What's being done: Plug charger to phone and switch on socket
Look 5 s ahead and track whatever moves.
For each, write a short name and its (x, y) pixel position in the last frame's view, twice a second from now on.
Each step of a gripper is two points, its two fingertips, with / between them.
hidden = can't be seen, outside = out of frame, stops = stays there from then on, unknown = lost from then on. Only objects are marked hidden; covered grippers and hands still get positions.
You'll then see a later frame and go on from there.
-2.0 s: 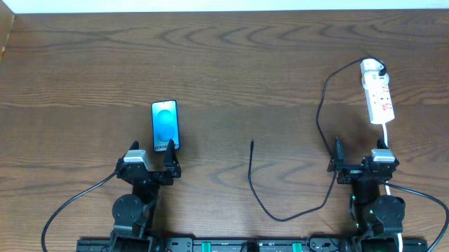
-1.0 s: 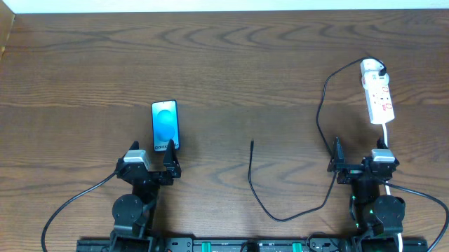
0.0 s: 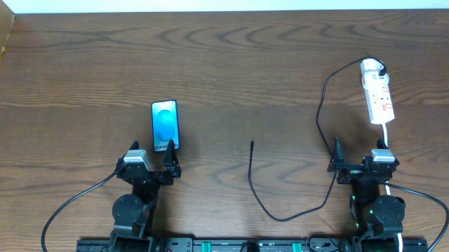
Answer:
robot's left gripper: (139, 143)/(171, 142) (139, 143)/(171, 142) (139, 143)/(171, 142) (139, 143)/(171, 142) (139, 143)/(171, 142) (139, 143)/(171, 142) (139, 143)/(171, 142) (140, 145)/(172, 144) (138, 140)/(171, 139) (135, 130)/(170, 128) (134, 99)/(171, 97)

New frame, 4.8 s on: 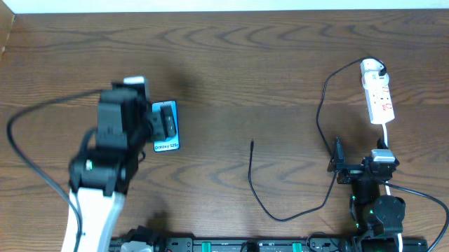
robot's left gripper: (134, 110)/(170, 108) (139, 106)/(175, 104) (146, 112)/(176, 111) (143, 110)/(180, 109) (147, 108)/(183, 107) (145, 117)/(179, 115) (149, 126)/(181, 124) (149, 127)/(180, 123) (153, 127)/(183, 123) (153, 125)/(183, 121) (152, 124)/(182, 120)

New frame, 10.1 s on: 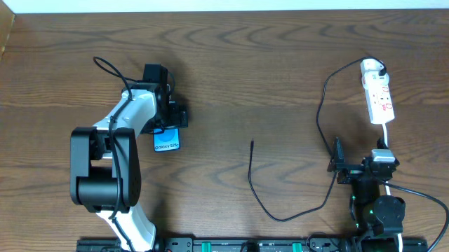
blue-screen smartphone: (166, 125) (166, 126) (166, 126) (166, 126) (167, 126) (167, 126) (167, 127) (167, 129) (168, 129) (176, 125) (203, 119)
robot's left gripper: (154, 128)/(182, 124) (155, 128)/(182, 124) (155, 128)/(181, 124) (156, 128)/(180, 125) (157, 128)/(179, 125) (157, 127)/(179, 125) (157, 128)/(179, 125) (157, 132)/(179, 129) (157, 130)/(179, 127) (167, 127)/(189, 123) (199, 123)/(215, 112)

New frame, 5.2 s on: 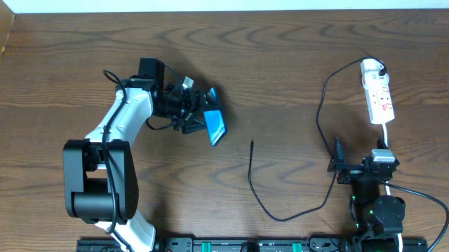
blue-screen smartphone: (214, 117) (223, 114) (224, 114) (224, 114) (224, 114) (224, 114) (224, 114) (224, 114) (224, 114) (224, 112) (223, 106)
robot's left gripper: (210, 123)/(221, 107) (222, 122)/(226, 98) (223, 122)/(226, 96) (223, 122)/(226, 96) (223, 122)/(226, 96) (223, 122)/(226, 96) (223, 122)/(226, 96) (223, 122)/(226, 96) (223, 122)/(226, 96) (223, 122)/(226, 96) (220, 117)/(225, 93)

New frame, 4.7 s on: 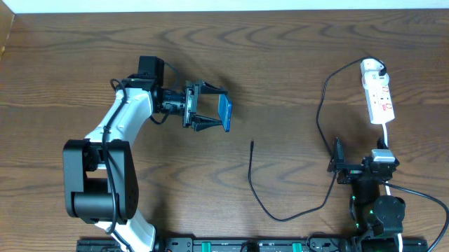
blue-screen smartphone: (224, 110) (222, 103) (220, 97) (220, 96) (224, 100) (229, 104) (234, 108) (244, 114) (256, 119) (261, 121) (261, 121)
robot's left gripper: (223, 119)/(226, 94) (218, 113)/(224, 91) (217, 106)/(223, 85) (216, 104)/(223, 84) (214, 105)/(220, 83) (225, 112)/(235, 91) (233, 117)/(242, 95) (245, 125)/(255, 103) (261, 130)/(272, 108) (265, 131)/(275, 108) (265, 130)/(275, 107)
robot's right gripper: (337, 139)/(376, 139) (336, 139)/(375, 139) (332, 138)/(369, 135) (330, 113)/(366, 106) (295, 78)/(312, 82) (271, 92)/(283, 100) (257, 113)/(274, 115) (251, 121)/(273, 121) (253, 120)/(276, 121) (261, 120)/(275, 121) (259, 123)/(269, 123)

